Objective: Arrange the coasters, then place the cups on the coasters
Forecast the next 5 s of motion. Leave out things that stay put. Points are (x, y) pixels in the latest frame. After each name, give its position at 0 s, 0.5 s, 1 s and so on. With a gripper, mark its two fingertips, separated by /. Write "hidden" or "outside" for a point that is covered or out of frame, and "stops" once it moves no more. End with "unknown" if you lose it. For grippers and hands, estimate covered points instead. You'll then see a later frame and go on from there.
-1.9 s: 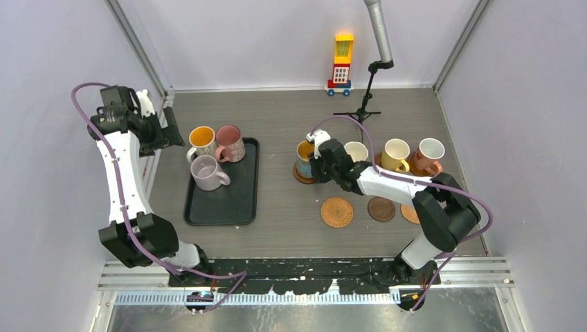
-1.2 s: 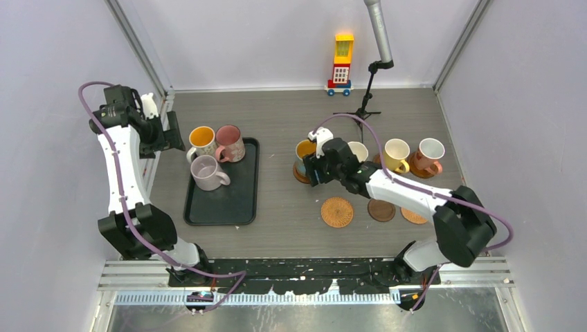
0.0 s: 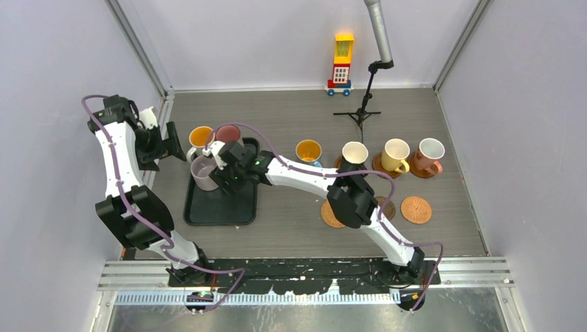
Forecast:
lilac mug: (208, 173) (215, 177) (222, 182) (227, 185) (227, 184) (226, 184) (226, 184) (229, 181) (263, 155) (327, 140) (391, 148)
robot's left gripper: (159, 169)/(185, 159) (157, 169)/(184, 160) (157, 170)/(183, 161) (157, 170)/(184, 161) (156, 170)/(183, 161) (155, 171)/(183, 163) (155, 170)/(183, 163) (157, 167)/(184, 159) (165, 162)/(191, 157) (200, 151)/(225, 157) (218, 139)/(242, 148)
robot's right gripper: (224, 191)/(235, 178) (225, 185)/(228, 180) (232, 186)/(235, 183) (248, 199)/(254, 189) (237, 195)/(245, 182) (243, 197)/(246, 192) (243, 195)/(245, 191) (243, 188)/(245, 184) (281, 161)/(284, 157) (344, 151)/(348, 148) (406, 158)/(410, 157)

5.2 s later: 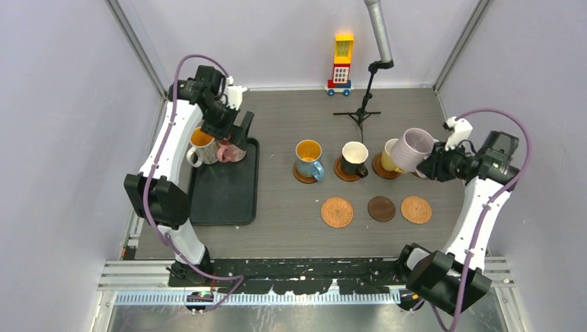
lilac mug: (414, 150) (422, 176) (425, 193) (427, 202) (425, 204) stops
robot's left gripper: (223, 139)/(246, 148) (227, 136)/(250, 147) (231, 135)/(253, 147) (236, 132)/(258, 146) (236, 130)/(257, 145) (238, 130)/(258, 145) (238, 134)/(259, 149) (232, 135)/(255, 145) (209, 132)/(234, 137) (173, 149)/(201, 144) (164, 157)/(191, 149)
robot's right gripper: (419, 166)/(423, 165) (432, 193)/(437, 192) (433, 209)/(437, 207) (433, 217)/(437, 215) (433, 217)/(437, 215) (428, 218)/(436, 214) (433, 217)/(446, 207) (427, 195)/(441, 187) (387, 146)/(403, 138) (285, 128)/(299, 119) (232, 156)/(250, 148)

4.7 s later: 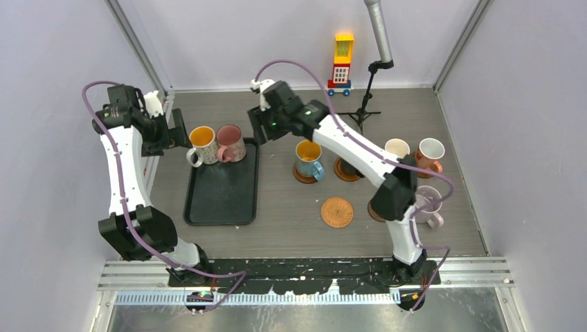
pink patterned mug: (230, 145) hidden hidden hidden hidden (239, 145) (239, 145) (238, 144) (231, 141) (248, 116) (323, 121)
robot's left gripper: (165, 152)/(192, 145) (160, 158)/(187, 148) (148, 160)/(175, 148) (145, 161)/(171, 149) (146, 161)/(172, 149) (144, 162)/(170, 150) (143, 163)/(168, 151) (144, 163)/(168, 151) (145, 162)/(169, 150) (149, 155)/(173, 144) (178, 140)/(204, 137)
robot's right gripper: (256, 138)/(271, 131) (220, 161)/(238, 153) (216, 154)/(234, 146) (223, 158)/(239, 149) (243, 151)/(254, 145) (245, 155)/(254, 149) (246, 156)/(253, 151) (245, 155)/(249, 152) (238, 151)/(242, 147) (257, 129)/(261, 125) (334, 128)/(339, 126)

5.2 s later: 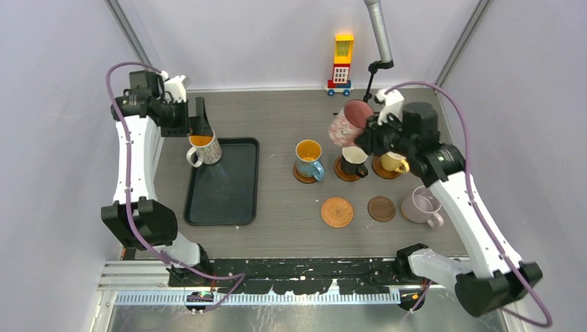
pink patterned mug: (350, 124) (373, 172) (379, 190) (384, 199) (385, 200) stops
robot's left gripper: (187, 134)/(212, 133) (206, 129)/(230, 130) (206, 129)/(230, 130) (205, 128)/(230, 129) (204, 129)/(229, 129) (205, 129)/(229, 130) (205, 129)/(230, 129) (203, 130)/(228, 130) (174, 142)/(199, 140) (192, 165)/(214, 163) (181, 152)/(204, 154)
robot's right gripper: (355, 140)/(360, 138) (381, 189)/(386, 185) (387, 210)/(392, 207) (391, 210)/(396, 207) (391, 209)/(396, 206) (391, 215)/(400, 210) (392, 219)/(405, 208) (387, 193)/(404, 178) (325, 154)/(340, 139) (295, 142)/(311, 129) (291, 141)/(306, 128)

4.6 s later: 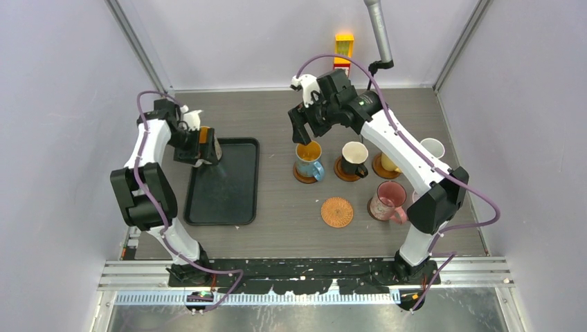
white patterned mug with orange inside: (204, 147) (207, 148) (211, 149) (213, 150) (212, 150) (211, 149) (212, 150) (222, 156) (233, 165) stops
robot's left gripper: (196, 163)/(217, 162) (182, 152)/(205, 154) (206, 157)/(226, 160) (216, 149)/(237, 151) (165, 140)/(190, 133) (156, 146)/(182, 138) stops
robot's right gripper: (293, 141)/(309, 128) (290, 141)/(306, 128) (288, 141)/(304, 128) (270, 138)/(287, 128) (221, 166)/(237, 151) (222, 164)/(230, 157) (224, 160)/(226, 157) (238, 170)/(241, 167) (242, 179)/(251, 170) (245, 183)/(251, 177) (245, 180)/(249, 176)

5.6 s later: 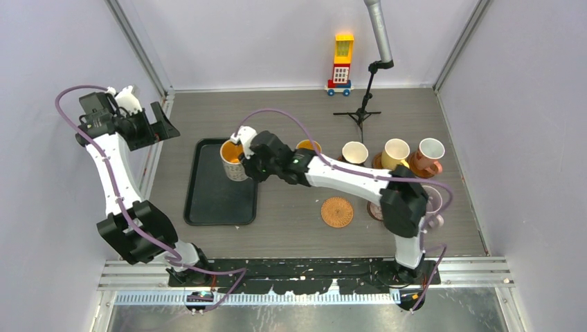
white patterned mug with orange inside: (236, 160) (283, 169) (329, 183) (342, 192) (340, 197) stops
robot's left gripper: (154, 141)/(178, 132) (157, 136)/(180, 128) (163, 132)/(188, 126) (167, 129)/(192, 122) (168, 130)/(194, 123) (169, 131)/(194, 125) (168, 131)/(194, 125) (170, 137)/(195, 132) (179, 126)/(205, 127) (213, 117)/(238, 125) (214, 152)/(238, 159)
robot's right gripper: (248, 172)/(252, 168) (305, 185)/(309, 181) (341, 199)/(347, 196) (348, 211)/(353, 209) (346, 216)/(352, 214) (343, 215)/(349, 212) (338, 214)/(350, 208) (333, 202)/(350, 193) (338, 161)/(358, 153) (381, 118)/(402, 119) (393, 135)/(414, 138)

